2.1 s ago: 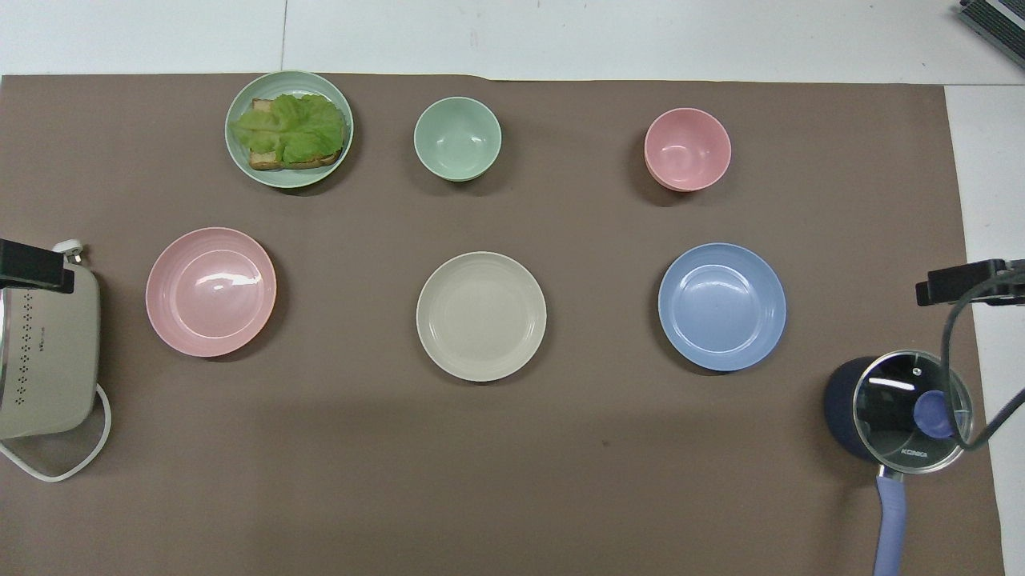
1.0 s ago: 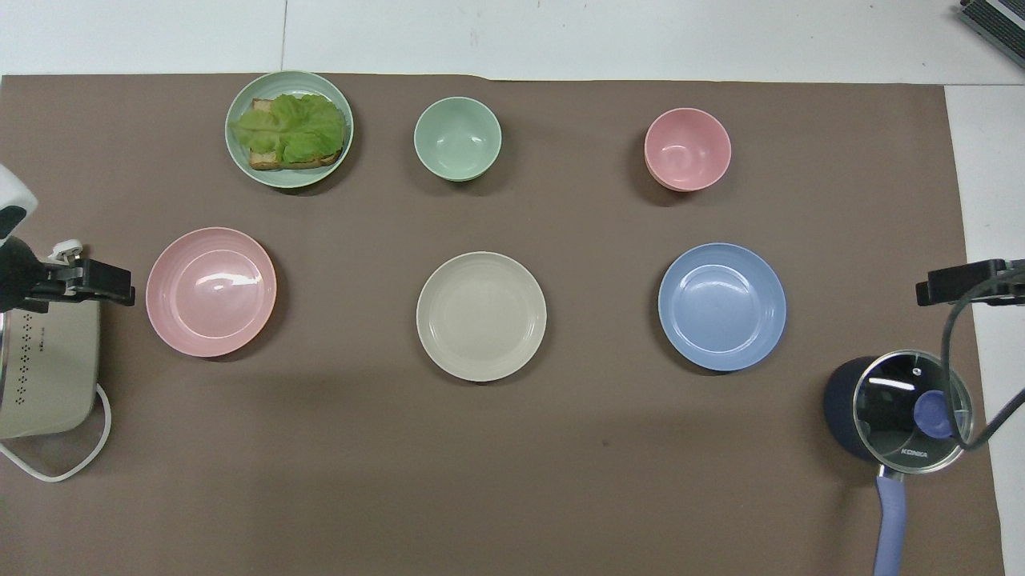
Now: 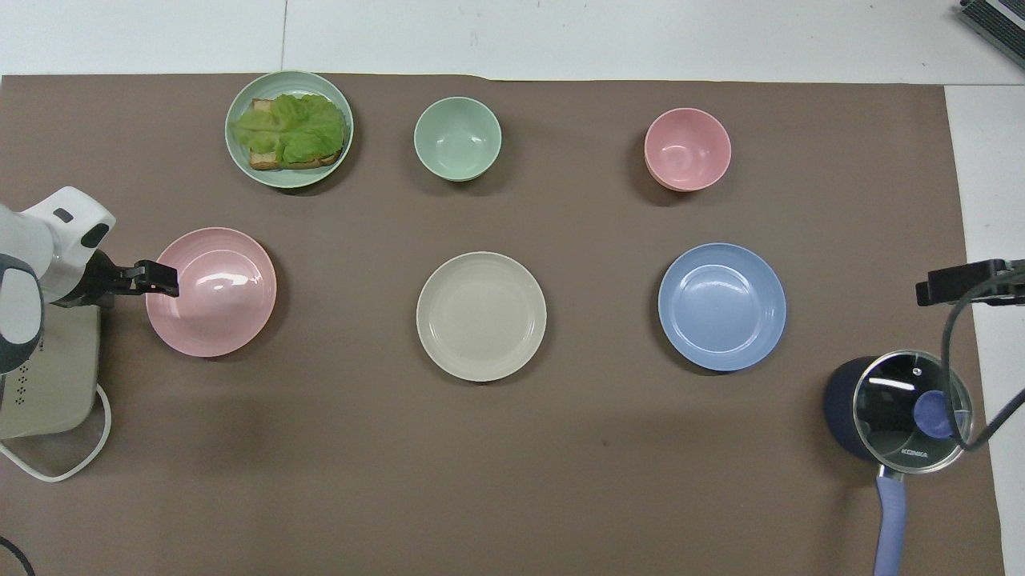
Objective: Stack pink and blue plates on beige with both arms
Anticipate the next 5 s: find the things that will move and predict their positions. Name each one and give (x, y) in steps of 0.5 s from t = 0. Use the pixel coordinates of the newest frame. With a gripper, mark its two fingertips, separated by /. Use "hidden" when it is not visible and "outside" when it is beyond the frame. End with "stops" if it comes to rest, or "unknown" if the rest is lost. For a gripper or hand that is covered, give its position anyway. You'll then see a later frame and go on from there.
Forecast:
pink plate: (211, 291) (211, 291) (211, 291) (217, 294) (236, 299) (286, 284) (390, 279) (463, 296) (485, 309) stops
robot's left gripper: (171, 288)/(110, 299) (172, 295)/(113, 307) (187, 306)/(135, 317) (168, 311)/(159, 313) (160, 314)/(158, 314) (218, 299)/(215, 300) (333, 295)/(330, 296) (412, 318)/(409, 319) (428, 328)/(426, 329) (430, 327)/(421, 331) (437, 313)/(389, 333)

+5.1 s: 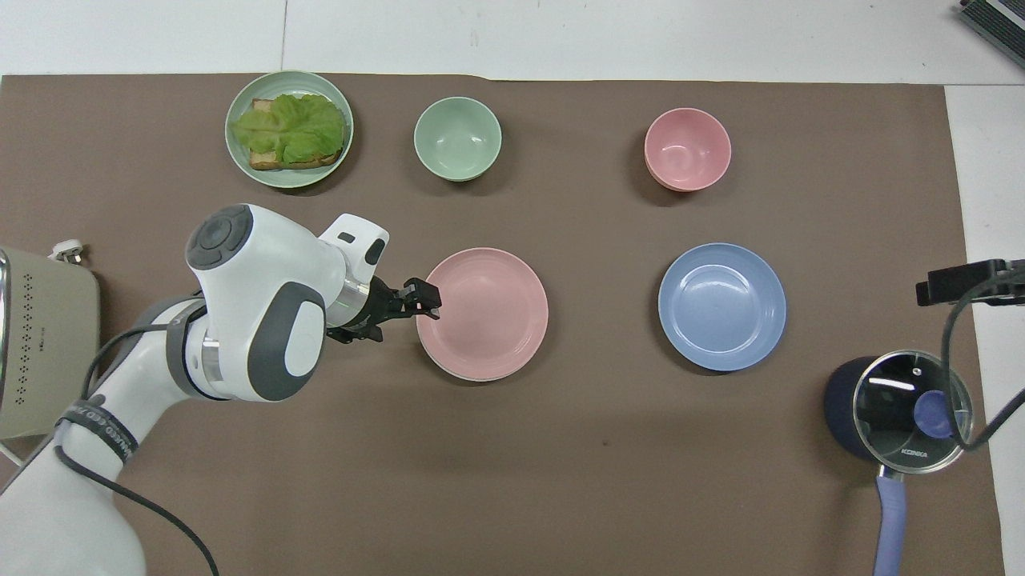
robot's left gripper: (431, 309)/(380, 330) (298, 243)/(236, 262) (152, 239)/(76, 248) (118, 250)/(29, 256) (81, 261)/outside (81, 261)/outside (81, 261)/outside (81, 261)/outside (94, 262)/outside (128, 264)/(34, 265) (119, 263)/(24, 265)
robot's right gripper: (1015, 293)/(925, 294) (1015, 293)/(925, 294) (1015, 293)/(925, 294) (1015, 293)/(925, 294) (1015, 293)/(925, 294) (1015, 293)/(925, 294) (1018, 296)/(928, 295) (985, 285)/(898, 286) (894, 276)/(822, 279) (827, 278)/(768, 288) (810, 301)/(755, 308)

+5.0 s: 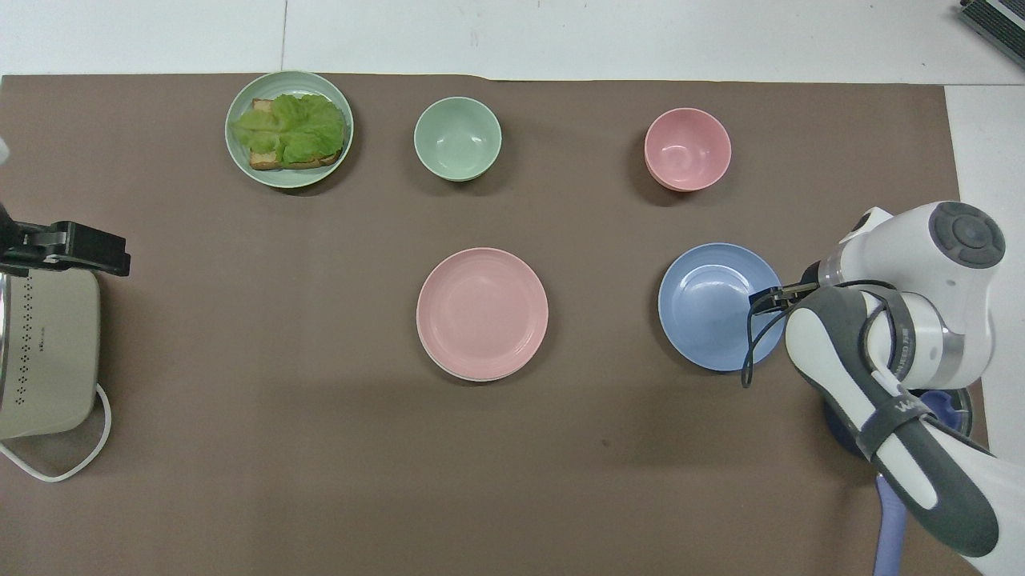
blue plate: (722, 306) (722, 306) (722, 304) (693, 287) (580, 294) (520, 304) (490, 312) stops
robot's right gripper: (810, 300)/(755, 308) (793, 307)/(757, 310) (779, 305)/(771, 305) (768, 271)/(764, 272) (649, 284)/(645, 284) (562, 296)/(559, 296) (551, 309)/(547, 309) (549, 311)/(546, 311) (555, 308)/(542, 309) (626, 270)/(569, 270) (707, 238)/(643, 241)

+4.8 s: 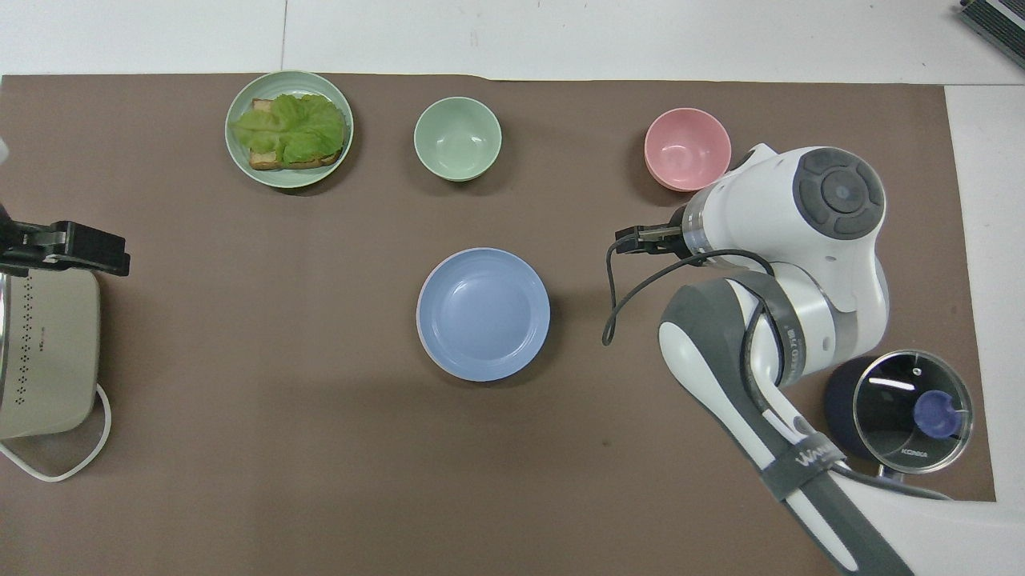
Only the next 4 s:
robot's right gripper: (689, 243)/(628, 246) (776, 233)/(701, 231) (891, 241)/(804, 229) (1021, 276)/(925, 258) outside/(939, 285) outside/(936, 287) stops

